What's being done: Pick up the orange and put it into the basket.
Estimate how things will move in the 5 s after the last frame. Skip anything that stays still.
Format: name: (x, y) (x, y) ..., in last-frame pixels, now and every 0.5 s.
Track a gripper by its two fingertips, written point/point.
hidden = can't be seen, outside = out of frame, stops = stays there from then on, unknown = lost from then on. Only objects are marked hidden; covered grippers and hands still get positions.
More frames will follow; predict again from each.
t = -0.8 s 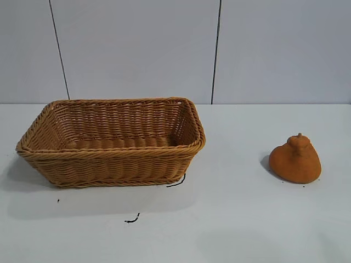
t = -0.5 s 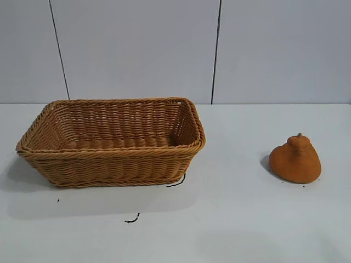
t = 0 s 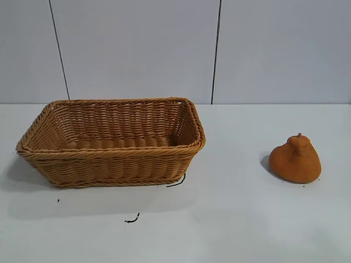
orange with knobbed top: (295, 160) (295, 160) (296, 158) (299, 149) (302, 141) (294, 86) (253, 65) (182, 104) (127, 134) (128, 138) (129, 140)
black robot gripper: outside outside (322, 96)/(348, 95) (311, 113)/(335, 109) (301, 130)/(321, 123) (289, 83)/(310, 75) (247, 62)/(268, 54) (174, 101)/(194, 93) (125, 120)/(147, 112) (150, 75)/(187, 69) (195, 53)/(240, 50)

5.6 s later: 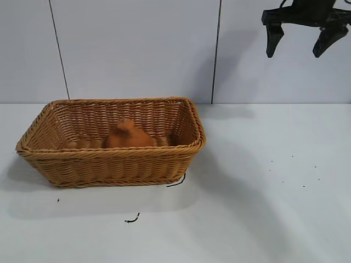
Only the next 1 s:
black robot gripper: (270, 58)/(317, 57) (298, 62)/(337, 63) outside

